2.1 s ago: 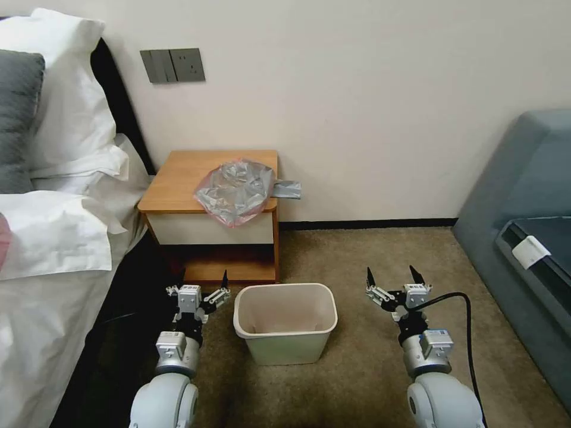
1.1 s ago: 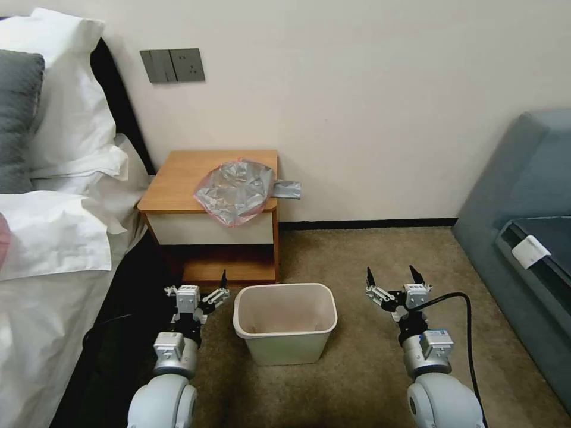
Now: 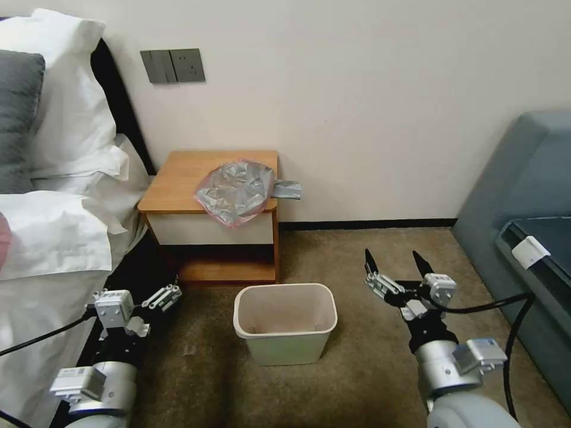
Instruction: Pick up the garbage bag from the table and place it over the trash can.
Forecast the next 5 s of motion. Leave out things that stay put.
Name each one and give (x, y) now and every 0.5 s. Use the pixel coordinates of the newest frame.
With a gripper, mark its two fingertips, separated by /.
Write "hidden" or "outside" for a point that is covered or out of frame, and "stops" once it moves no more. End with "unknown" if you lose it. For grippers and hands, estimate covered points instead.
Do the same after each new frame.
gray garbage bag: (240, 192) (240, 192) (240, 192) (240, 192) (238, 192) (238, 214) (237, 271) (242, 313) stops
robot's left gripper: (122, 264)/(175, 260) (121, 264)/(174, 260) (121, 256)/(177, 254) (125, 261)/(179, 260) (131, 266)/(184, 266) (135, 270)/(186, 270) (136, 271)/(187, 272) (129, 271)/(180, 269) (122, 267)/(173, 264) (126, 270)/(177, 266) (182, 288)/(226, 287)
robot's right gripper: (411, 253)/(366, 251) (347, 239)/(326, 222) (307, 210)/(306, 182) (292, 202)/(289, 182) (284, 192)/(282, 185) (285, 206)/(285, 206) (278, 258)/(278, 258) (280, 296)/(279, 296) (305, 298)/(293, 291) (337, 295)/(311, 279) (343, 283)/(315, 267)

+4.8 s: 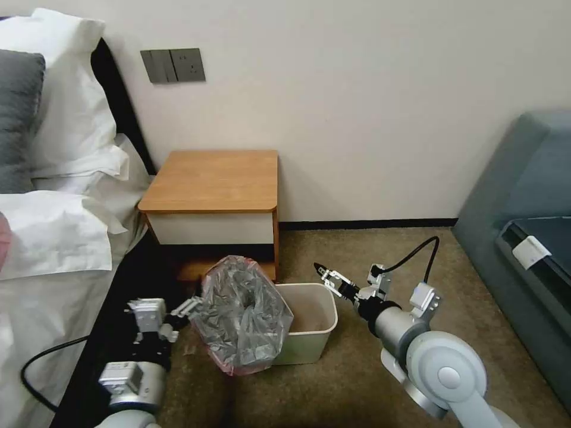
gray garbage bag: (242, 315) (242, 316) (245, 316) (257, 315) (264, 314) (266, 313) (269, 313) (266, 310) (258, 304) (257, 301) (258, 299)
pale green trash can: (285, 323) (285, 323) (285, 323) (285, 323) (285, 323) (285, 323) (285, 323) (281, 315) (274, 301) (274, 298) (274, 295)
robot's left gripper: (152, 277)/(199, 275) (192, 298)/(229, 296) (199, 304)/(226, 301) (209, 299)/(235, 297) (218, 300)/(243, 299) (226, 305)/(246, 304) (233, 308)/(247, 307) (240, 308)/(242, 308) (223, 290)/(226, 289) (226, 281)/(228, 281) (225, 280)/(228, 279)
robot's right gripper: (343, 283)/(316, 266) (344, 284)/(315, 268) (344, 291)/(316, 275) (347, 292)/(319, 276) (346, 294)/(318, 278) (345, 296)/(317, 280) (346, 299)/(318, 282) (346, 290)/(318, 273) (319, 272)/(284, 278) (296, 273)/(270, 280) (292, 271)/(280, 273)

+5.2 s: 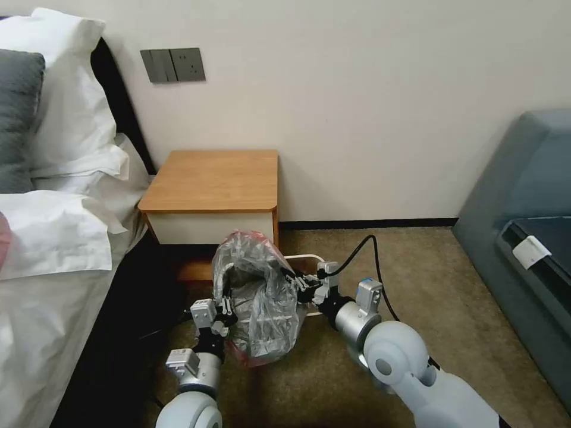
gray garbage bag: (258, 298) (259, 293) (271, 283) (265, 284) (258, 280) (254, 276) stops
pale green trash can: (275, 293) (272, 292) (274, 289) (266, 286) (259, 284) (255, 283) (258, 282) stops
robot's left gripper: (226, 279)/(228, 279) (222, 284)/(224, 283) (227, 280)/(229, 279) (220, 281)/(221, 280) (212, 279)/(214, 278) (209, 281)/(210, 281) (213, 283)/(215, 282) (216, 280)/(217, 279) stops
robot's right gripper: (287, 269)/(283, 270) (295, 247)/(295, 247) (316, 234)/(316, 234) (313, 254)/(313, 254) (324, 256)/(314, 255) (333, 263)/(318, 248) (311, 258)/(309, 233) (302, 247)/(297, 228) (302, 238)/(300, 231) (307, 237)/(307, 237) (317, 251)/(317, 251)

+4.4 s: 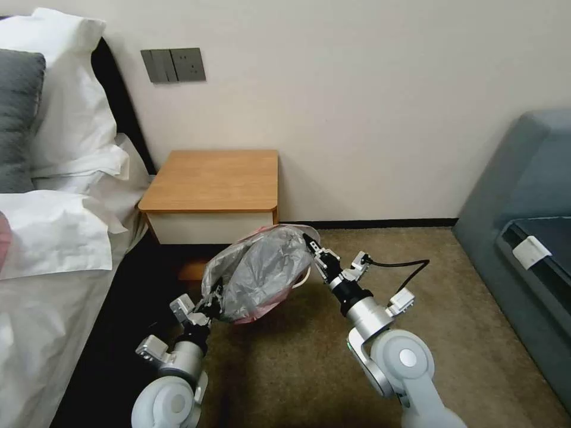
gray garbage bag: (260, 274) (257, 275) (255, 277) (253, 278) (253, 279) (255, 287) (264, 291) (264, 287) (272, 286) (280, 286) (281, 287)
pale green trash can: (259, 279) (257, 279) (256, 279) (254, 278) (254, 280) (256, 289) (265, 293) (265, 290) (273, 289) (280, 289) (281, 289)
robot's left gripper: (219, 279)/(220, 278) (216, 278)/(217, 277) (214, 277)/(215, 276) (211, 275)/(212, 274) (203, 270)/(205, 269) (212, 273)/(214, 273) (222, 272)/(224, 272) (220, 269)/(222, 269) (231, 261)/(233, 261) (237, 261)/(239, 262) (238, 261)/(240, 261)
robot's right gripper: (305, 237)/(305, 237) (317, 246)/(317, 246) (310, 259)/(310, 259) (311, 265)/(311, 265) (327, 287)/(318, 285) (315, 239)/(293, 254) (263, 286)/(260, 293) (258, 278)/(258, 278) (256, 283)/(256, 283) (265, 277)/(265, 277) (269, 278)/(268, 278)

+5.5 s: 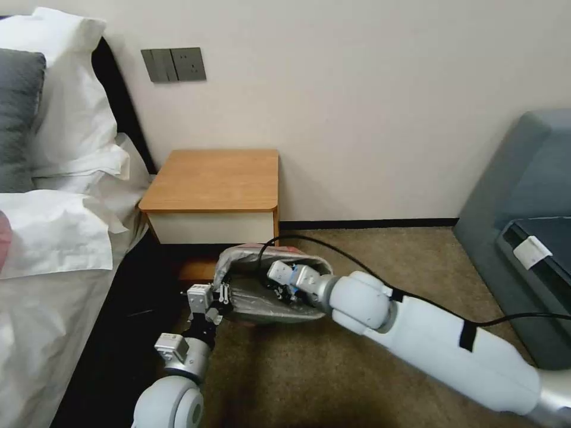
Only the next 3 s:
gray garbage bag: (271, 285) (277, 304) (283, 323) stops
pale green trash can: (271, 287) (278, 306) (284, 324) stops
robot's left gripper: (227, 263)/(229, 263) (220, 290)/(222, 289) (236, 309)/(238, 308) (231, 314)/(244, 312) (201, 305)/(234, 297) (165, 296)/(207, 291) (152, 310)/(197, 305)
robot's right gripper: (268, 278)/(268, 278) (313, 223)/(300, 232) (357, 215)/(320, 229) (360, 219)/(319, 233) (361, 237)/(322, 250) (397, 287)/(355, 292) (405, 293)/(360, 296)

